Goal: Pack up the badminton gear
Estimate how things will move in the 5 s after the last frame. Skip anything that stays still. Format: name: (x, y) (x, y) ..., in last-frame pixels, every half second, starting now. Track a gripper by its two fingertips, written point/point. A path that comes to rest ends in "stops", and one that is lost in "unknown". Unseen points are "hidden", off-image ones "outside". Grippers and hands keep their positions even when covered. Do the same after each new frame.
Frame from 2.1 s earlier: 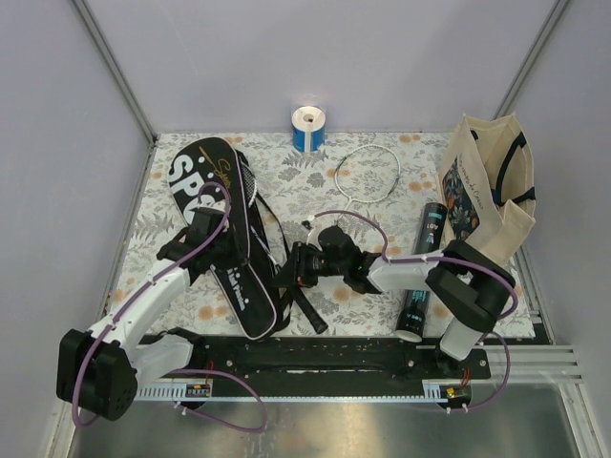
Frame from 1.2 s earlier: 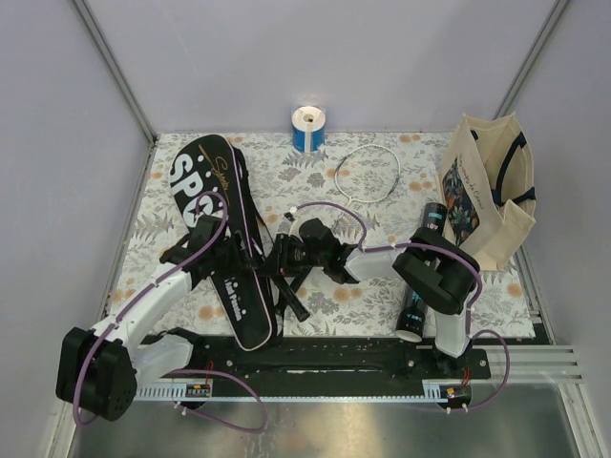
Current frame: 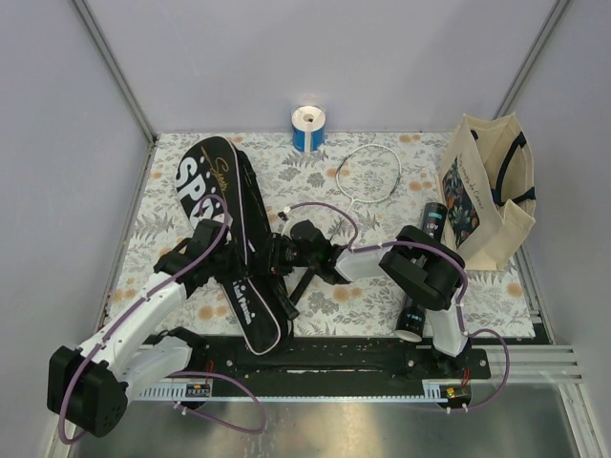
white badminton racket: (340, 225) (340, 225) (340, 225) (340, 225) (340, 225) (340, 225) (340, 225) (347, 234) (355, 242) (356, 242) (352, 247)
robot's left gripper: (250, 274)/(251, 274) (249, 272)/(249, 271) (248, 268)/(249, 268) (248, 267)/(248, 267) (240, 264)/(241, 264) (229, 261)/(230, 261) stops
robot's right gripper: (249, 269)/(254, 269) (241, 272)/(246, 273) (243, 269)/(249, 270) (245, 270)/(258, 270) (262, 252)/(280, 256) (306, 264)/(323, 273) (302, 269)/(317, 276) (324, 287)/(329, 288) (339, 306)/(357, 307) (326, 289)/(345, 295) (326, 297)/(336, 299)

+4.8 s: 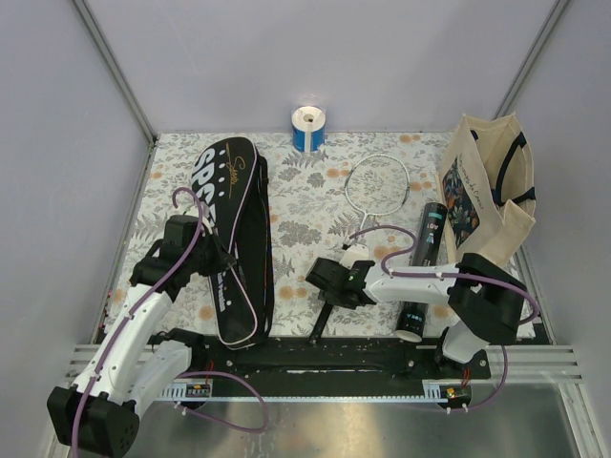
black racket cover: (235, 236) (235, 236) (239, 238) (239, 237) (238, 236) (235, 236) (227, 236) (225, 235) (218, 231) stops
white badminton racket: (356, 242) (346, 253) (343, 260) (328, 282) (335, 277) (330, 279) (322, 284) (320, 281) (317, 283) (305, 285) (286, 280)
robot's left gripper: (232, 260)/(233, 260) (232, 260)/(233, 260) (240, 260)/(241, 260) (247, 264)/(248, 264) (246, 265)/(247, 264) (242, 265)/(243, 264) (239, 266)/(240, 266) (238, 264)/(239, 264) (233, 256)/(234, 255) (229, 257)/(230, 257) (245, 258)/(245, 258)
robot's right gripper: (326, 294)/(342, 298) (329, 313)/(338, 314) (339, 325)/(348, 324) (350, 347)/(358, 344) (366, 335)/(374, 334) (350, 338)/(358, 336) (344, 347)/(352, 344) (347, 345)/(355, 341) (344, 338)/(352, 335) (337, 338)/(344, 334) (312, 339)/(319, 334)

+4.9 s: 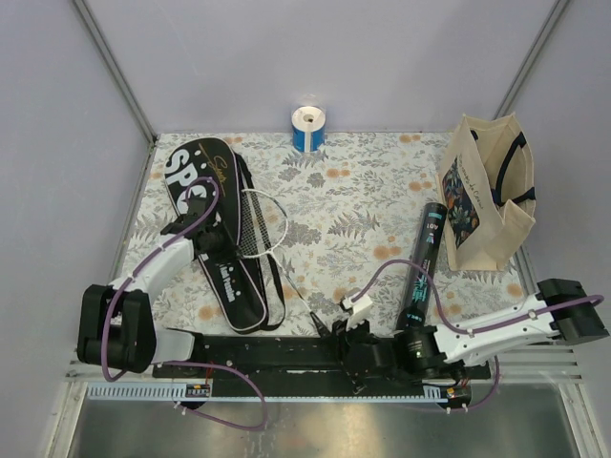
black racket cover: (217, 228) (223, 236) (231, 245) (233, 249) (236, 248) stops
white badminton racket: (292, 281) (266, 277) hidden hidden hidden hidden hidden hidden hidden hidden hidden
robot's left gripper: (241, 257)/(241, 257) (246, 261)/(247, 260) (254, 273)/(254, 272) (256, 275)/(257, 274) (259, 277)/(260, 276) (260, 280)/(260, 280) (260, 282)/(260, 281) (258, 283)/(258, 282) (245, 280)/(258, 269) (218, 276)/(241, 260) (211, 281)/(233, 261)
robot's right gripper: (323, 340)/(330, 335) (289, 328)/(297, 322) (264, 292)/(272, 289) (260, 286)/(268, 284) (262, 288)/(269, 288) (270, 289)/(282, 288) (269, 312)/(272, 312) (262, 310)/(265, 310) (263, 303)/(279, 303) (255, 299)/(274, 298) (263, 309)/(263, 309)

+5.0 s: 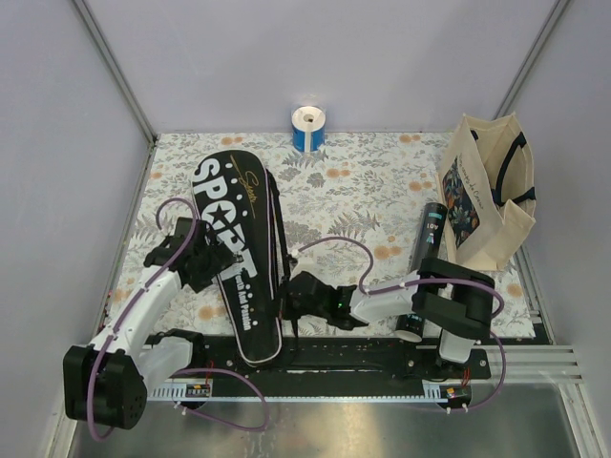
black racket cover: (240, 248) (244, 247) (244, 247) (244, 247) (246, 247) (280, 219) (279, 220) (281, 240) (277, 248) (271, 251) (271, 245)
robot's left gripper: (211, 281)/(233, 261) (225, 299)/(243, 278) (227, 284)/(246, 267) (216, 260)/(239, 250) (206, 263)/(231, 252) (196, 260)/(220, 242) (187, 217)/(209, 194) (164, 205)/(179, 178) (171, 218)/(180, 194) (158, 230)/(162, 214) (170, 227)/(170, 222)
robot's right gripper: (267, 308)/(267, 308) (273, 305)/(283, 303) (275, 272)/(295, 270) (267, 265)/(286, 262) (278, 261)/(278, 261) (308, 227)/(308, 227) (311, 255)/(311, 255) (302, 267)/(302, 267) (301, 276)/(301, 276) (291, 276)/(291, 276) (297, 265)/(297, 262)

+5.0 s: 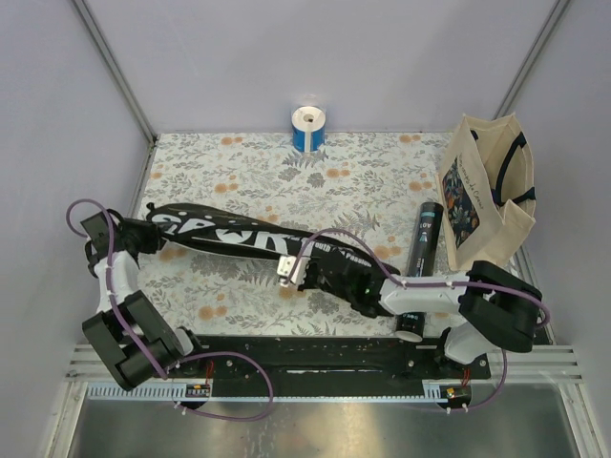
black racket cover: (271, 244) (282, 251) (284, 253) (286, 255) (288, 256) (288, 257) (292, 253) (297, 256) stops
black shuttlecock tube: (420, 272) (431, 274) (433, 274) (437, 274) (439, 274) (440, 274) (443, 273) stops
robot's left gripper: (172, 228)/(172, 224) (186, 237)/(186, 231) (188, 240)/(188, 235) (192, 244)/(191, 238) (193, 245)/(193, 240) (194, 246)/(194, 241) (198, 252)/(197, 247) stops
robot's right gripper: (296, 263)/(298, 259) (250, 267)/(259, 249) (224, 247)/(229, 238) (204, 232)/(204, 232) (216, 259)/(221, 247) (217, 260)/(220, 251) (225, 272)/(232, 267) (206, 289)/(218, 283) (189, 276)/(204, 269) (200, 268)/(202, 268) (220, 268)/(220, 268)

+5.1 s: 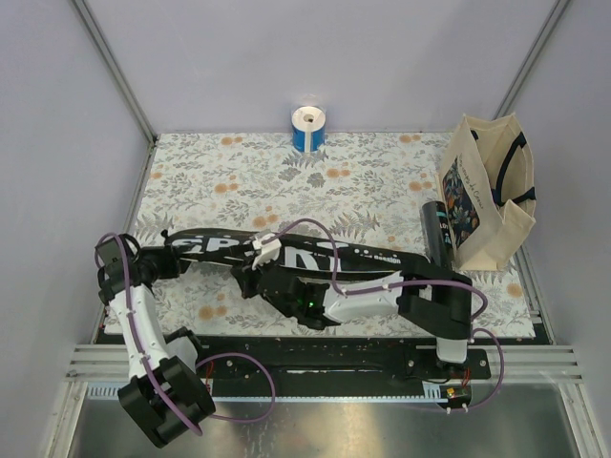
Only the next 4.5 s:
black racket cover: (297, 255) (294, 254) (282, 246) (274, 241) (262, 239) (249, 241) (239, 243) stops
robot's left gripper: (195, 251)/(193, 245) (184, 245)/(183, 238) (171, 239)/(170, 233) (171, 222)/(169, 212) (173, 237)/(186, 206) (235, 269)/(252, 243) (277, 300)/(297, 276) (291, 278)/(292, 277) (277, 282)/(287, 269) (289, 294)/(303, 273)
robot's right gripper: (233, 269)/(233, 269) (300, 270)/(300, 270) (378, 269)/(378, 269) (382, 272)/(382, 272) (367, 281)/(367, 281) (353, 284)/(353, 284) (333, 289)/(333, 289) (332, 294)/(332, 294) (337, 290)/(337, 290) (329, 301)/(329, 301)

